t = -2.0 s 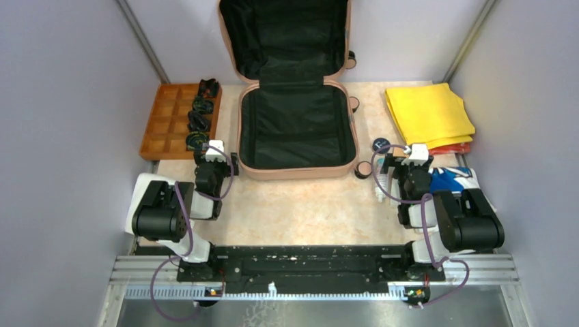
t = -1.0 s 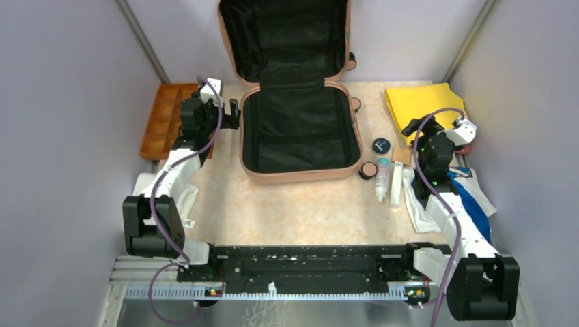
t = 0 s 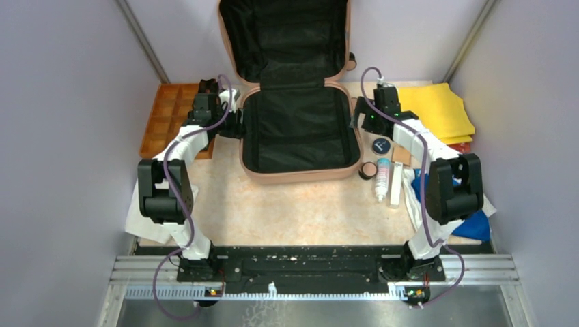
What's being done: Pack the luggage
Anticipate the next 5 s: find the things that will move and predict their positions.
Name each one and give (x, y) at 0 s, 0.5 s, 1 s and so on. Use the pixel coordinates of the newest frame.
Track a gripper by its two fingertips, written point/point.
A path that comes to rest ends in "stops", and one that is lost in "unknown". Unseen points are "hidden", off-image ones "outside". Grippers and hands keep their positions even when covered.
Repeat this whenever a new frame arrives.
pink suitcase with black lining: (292, 90) (292, 90) (283, 91) (279, 92) stops
robot's left gripper: (236, 130)/(248, 132) (240, 134)/(247, 136) (232, 138)/(238, 139) (223, 135)/(242, 139) (214, 108)/(236, 113) (218, 116)/(240, 121) (220, 117)/(241, 123) (220, 118)/(241, 124) (221, 118)/(241, 124) (222, 123)/(242, 128) (222, 123)/(242, 129)
robot's right gripper: (352, 124)/(375, 130) (329, 128)/(351, 130) (315, 128)/(337, 127) (313, 126)/(336, 126) (371, 82)/(392, 89) (388, 114)/(405, 119) (396, 125)/(406, 127) (395, 119)/(407, 122) (395, 124)/(402, 125) (400, 122)/(401, 122) (388, 115)/(388, 115)

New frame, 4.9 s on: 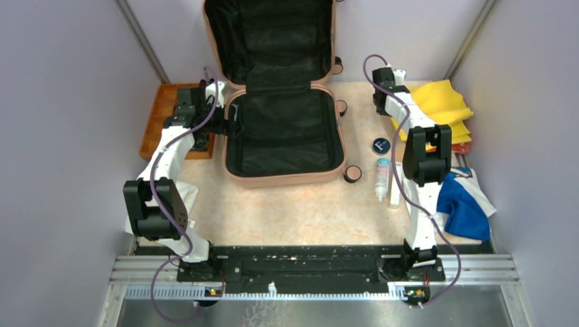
folded yellow cloth: (429, 114) (428, 115) (427, 114) (426, 113) (426, 113) (426, 113) (424, 115) (422, 117) (419, 117) stops
robot's right gripper: (391, 115)/(391, 115) (384, 122)/(404, 128) (401, 126)/(412, 145) (399, 138)/(405, 156) (407, 139)/(409, 148) (403, 141)/(403, 142) (403, 132)/(403, 132) (401, 98)/(402, 99) (401, 98)/(401, 99) (395, 123)/(406, 144) (436, 123)/(442, 143)

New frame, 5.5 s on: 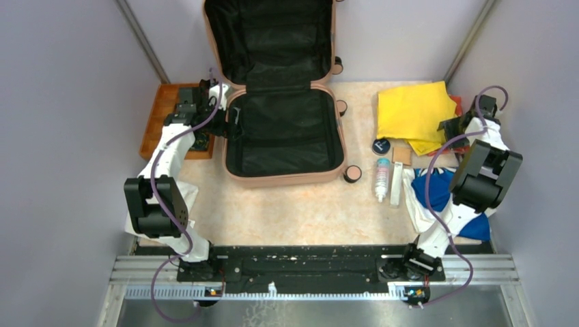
robot's right gripper: (440, 133)/(443, 145) (444, 139)/(445, 140) (459, 126)/(459, 127) (471, 122)/(471, 122) (442, 135)/(456, 155) (418, 138)/(428, 159) (415, 138)/(421, 153) (416, 140)/(417, 143) (415, 134)/(416, 136) (417, 127)/(417, 130) (409, 130)/(411, 144)

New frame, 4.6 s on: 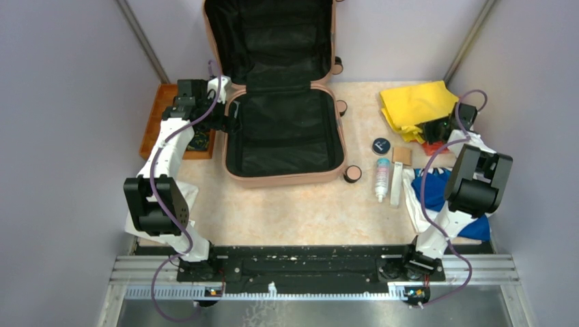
folded yellow cloth: (420, 109) (422, 111) (422, 110) (422, 109) (421, 106) (419, 90) (410, 69) (353, 40) (305, 75) (268, 112) (284, 136)
robot's left gripper: (221, 120)/(241, 127) (221, 120)/(241, 127) (220, 120)/(241, 127) (221, 120)/(241, 127) (225, 120)/(245, 128) (224, 120)/(245, 128) (224, 120)/(245, 128) (210, 114)/(233, 117) (199, 117)/(222, 116) (205, 120)/(227, 119) (240, 122)/(260, 130)
robot's right gripper: (416, 127)/(417, 131) (405, 130)/(408, 145) (408, 132)/(409, 141) (405, 130)/(405, 133) (404, 123)/(403, 127) (425, 78)/(423, 82) (425, 45)/(424, 49) (344, 26)/(345, 30) (273, 79)/(275, 82) (271, 108)/(272, 109) (309, 153)/(329, 156)

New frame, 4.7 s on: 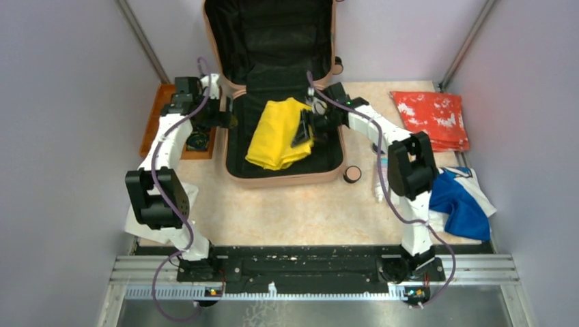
robot's left gripper: (216, 120)/(237, 123) (243, 125)/(261, 132) (254, 115)/(269, 120) (267, 121)/(267, 121) (248, 128)/(248, 128) (238, 125)/(256, 128) (236, 129)/(252, 134) (239, 136)/(255, 144) (231, 106)/(252, 115) (236, 118)/(256, 126) (236, 120)/(256, 128)
robot's right gripper: (291, 146)/(300, 149) (314, 143)/(336, 145) (312, 131)/(333, 133) (312, 131)/(330, 134) (303, 117)/(313, 119) (308, 120)/(320, 122) (299, 129)/(301, 129) (302, 139)/(307, 140) (387, 77)/(408, 89) (393, 111)/(415, 118) (408, 121)/(427, 128)

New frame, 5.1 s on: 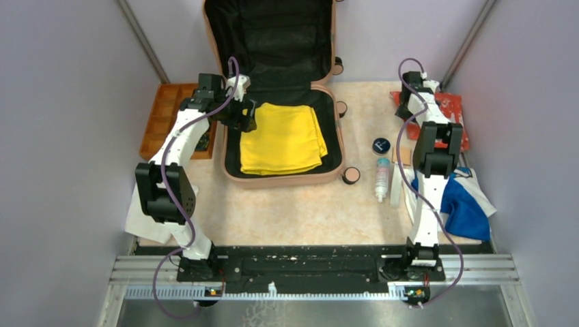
red and white patterned cloth: (432, 121) (427, 116) (411, 111) (373, 113) (374, 112) (372, 111) (371, 110) (378, 104) (400, 81) (367, 65) (321, 94)
robot's left gripper: (236, 120)/(256, 128) (236, 120)/(256, 127) (236, 118)/(256, 126) (236, 118)/(256, 126) (236, 119)/(256, 126) (238, 115)/(258, 123) (238, 115)/(258, 123) (236, 116)/(256, 124) (236, 117)/(256, 125) (230, 116)/(251, 123) (204, 106)/(229, 109)
robot's right gripper: (408, 121)/(426, 128) (413, 122)/(416, 124) (388, 114)/(392, 116) (353, 113)/(363, 122) (401, 104)/(413, 123) (396, 120)/(404, 140) (393, 119)/(398, 133) (396, 118)/(397, 121) (421, 70)/(422, 74) (362, 37)/(365, 39) (299, 68)/(301, 70)

